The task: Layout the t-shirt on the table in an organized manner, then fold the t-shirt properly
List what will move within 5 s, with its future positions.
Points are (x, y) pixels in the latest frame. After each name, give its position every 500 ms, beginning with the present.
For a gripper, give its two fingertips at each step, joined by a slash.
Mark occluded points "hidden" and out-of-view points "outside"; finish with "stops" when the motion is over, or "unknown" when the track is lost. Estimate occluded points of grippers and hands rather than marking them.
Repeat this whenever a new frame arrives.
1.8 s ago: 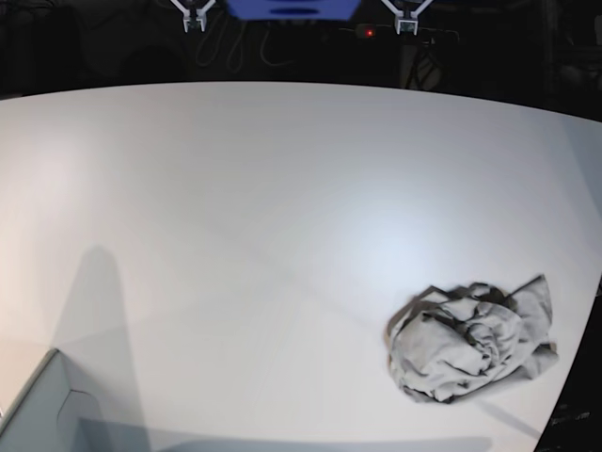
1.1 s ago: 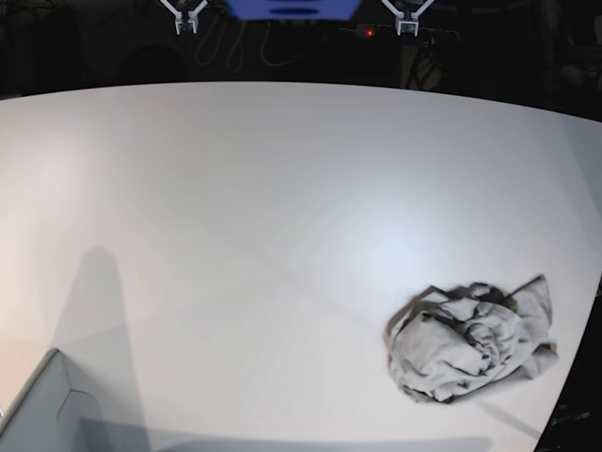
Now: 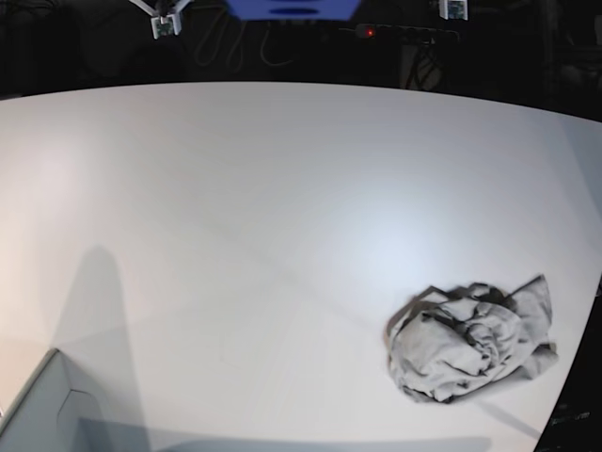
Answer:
grey t-shirt: (470, 342) (470, 342) (470, 342) (470, 342) (470, 342) (471, 342) (471, 341) (471, 341) (478, 303) (477, 282) (477, 282)
robot's left gripper: (435, 2)/(435, 2) (470, 72)/(463, 72) (494, 184)/(464, 185) (528, 262)/(492, 276) (527, 298)/(499, 318) (511, 295)/(484, 316) (497, 318)/(496, 318) (500, 311)/(500, 311) (500, 240)/(499, 240) (520, 164)/(513, 171) (560, 198)/(545, 220)
robot's right gripper: (184, 13)/(183, 13) (164, 79)/(163, 79) (169, 176)/(167, 176) (194, 195)/(160, 194) (187, 163)/(154, 164) (182, 159)/(149, 159) (182, 149)/(149, 149) (183, 146)/(150, 146) (181, 151)/(148, 151) (179, 166)/(146, 167) (181, 158)/(148, 159)

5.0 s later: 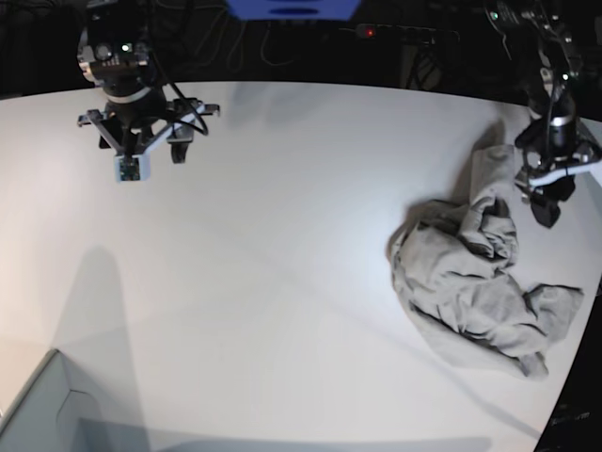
grey t-shirt: (477, 282) (476, 283) (473, 284) (458, 290) (404, 292) (381, 285) (357, 279) (357, 279) (357, 279) (348, 272) (331, 256)
robot's left gripper: (560, 198)/(545, 220) (518, 206)/(507, 228) (493, 258)/(492, 259) (448, 339)/(446, 340) (248, 327)/(245, 326) (303, 307)/(242, 292) (550, 232)/(514, 259) (544, 241)/(513, 271) (548, 243)/(517, 273) (563, 238)/(532, 268) (557, 238)/(526, 268)
robot's right gripper: (181, 158)/(148, 159) (179, 157)/(146, 158) (179, 157)/(146, 158) (179, 157)/(146, 158) (157, 152)/(125, 151) (151, 149)/(119, 147) (232, 165)/(198, 170) (280, 163)/(248, 172) (305, 168)/(276, 178) (258, 182)/(255, 182) (185, 167)/(182, 167)

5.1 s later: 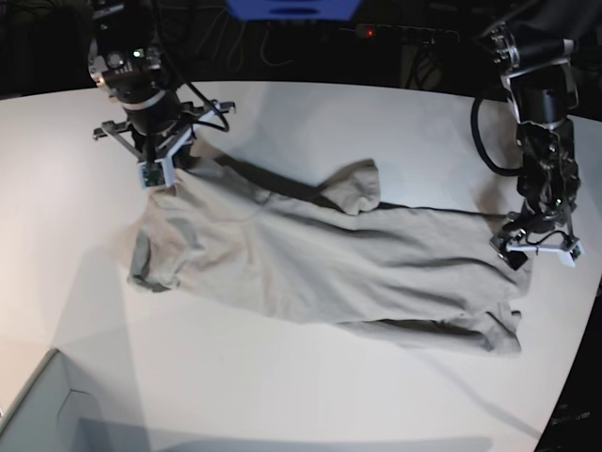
grey t-shirt: (325, 251) (326, 250) (327, 245) (344, 230) (361, 236) (360, 281) (358, 327) (335, 339) (325, 319) (353, 315) (348, 329)
robot's left gripper: (544, 232)/(513, 262) (542, 211)/(510, 239) (521, 235)/(520, 236) (596, 193)/(595, 194) outside outside outside outside outside outside (559, 439)/(558, 440)
robot's right gripper: (185, 163)/(182, 164) (187, 161)/(184, 162) (187, 149)/(184, 150) (185, 144)/(182, 144) (132, 244)/(129, 244) (70, 414)/(67, 413) outside outside outside outside outside

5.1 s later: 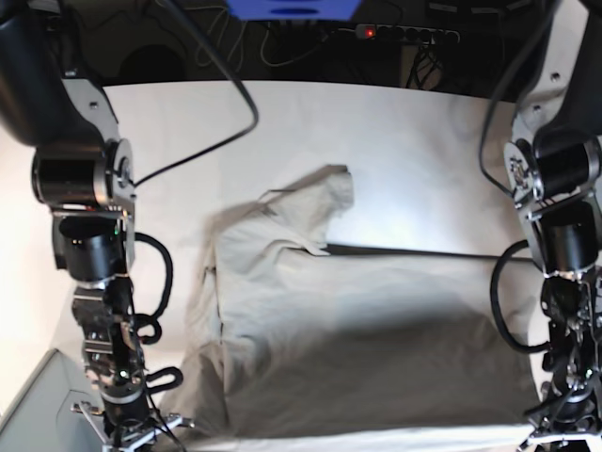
grey t-shirt: (346, 331) (339, 313) (339, 313) (339, 313) (339, 316) (329, 305) (309, 275) (299, 265) (298, 268) (297, 272) (296, 274)
robot's left gripper: (558, 436)/(553, 441) (569, 399)/(543, 423) outside/(583, 306) outside/(593, 256) outside/(590, 241) outside/(600, 233) (592, 192)/(573, 216) (490, 149)/(464, 170) (457, 155)/(455, 157) (477, 206)/(476, 207) (457, 244)/(448, 253)
robot's right gripper: outside (158, 421)/(121, 415) (263, 278)/(220, 280) (347, 172)/(309, 185) (335, 197)/(308, 208) (241, 191)/(239, 191) (135, 205)/(132, 205) (149, 197)/(147, 197) (158, 197)/(155, 197) (155, 203)/(153, 203) (157, 220)/(155, 219)

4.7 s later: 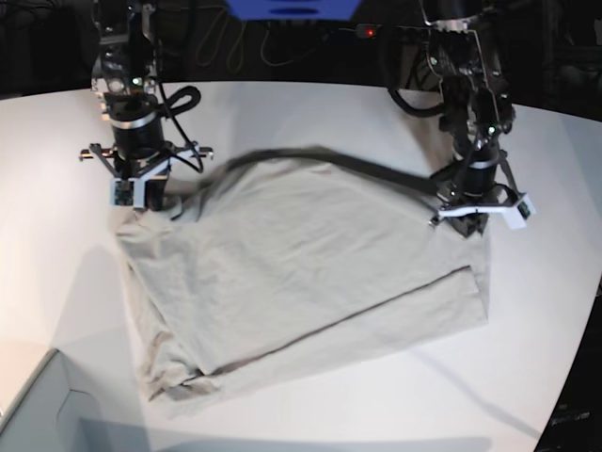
robot's left gripper: (465, 229)/(465, 230) (471, 253)/(455, 270) (468, 224)/(453, 239) (469, 230)/(456, 244) (486, 220)/(474, 235) (482, 219)/(470, 233) (477, 221)/(465, 235) (466, 221)/(454, 236) (467, 222)/(455, 237) (483, 213)/(472, 229) (475, 205)/(464, 220)
robot's right gripper: (158, 207)/(155, 207) (157, 225)/(154, 225) (157, 224)/(155, 224) (156, 224)/(154, 223) (153, 220)/(151, 220) stops

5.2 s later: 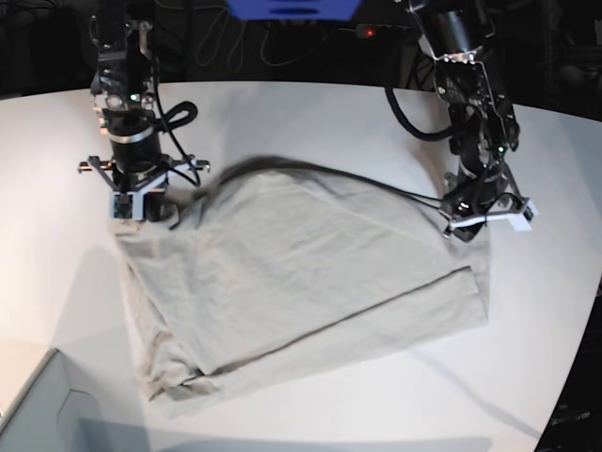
grey t-shirt: (295, 276) (295, 276) (295, 276) (297, 285) (303, 269) (311, 310) (296, 368) (183, 430) (239, 428) (301, 331) (322, 271)
robot's left gripper: (475, 220)/(464, 235) (462, 219)/(452, 234) (456, 225)/(455, 226) (489, 235)/(488, 236) (503, 176)/(502, 176) (533, 292)/(532, 293) outside outside outside (495, 268)/(495, 269) (522, 174)/(522, 174)
robot's right gripper: (155, 219)/(153, 219) (155, 217)/(152, 217) (155, 217)/(152, 217) (154, 217)/(152, 217) (151, 177)/(148, 177) (165, 248)/(162, 248) outside outside outside (169, 249)/(167, 249) (172, 155)/(170, 156)

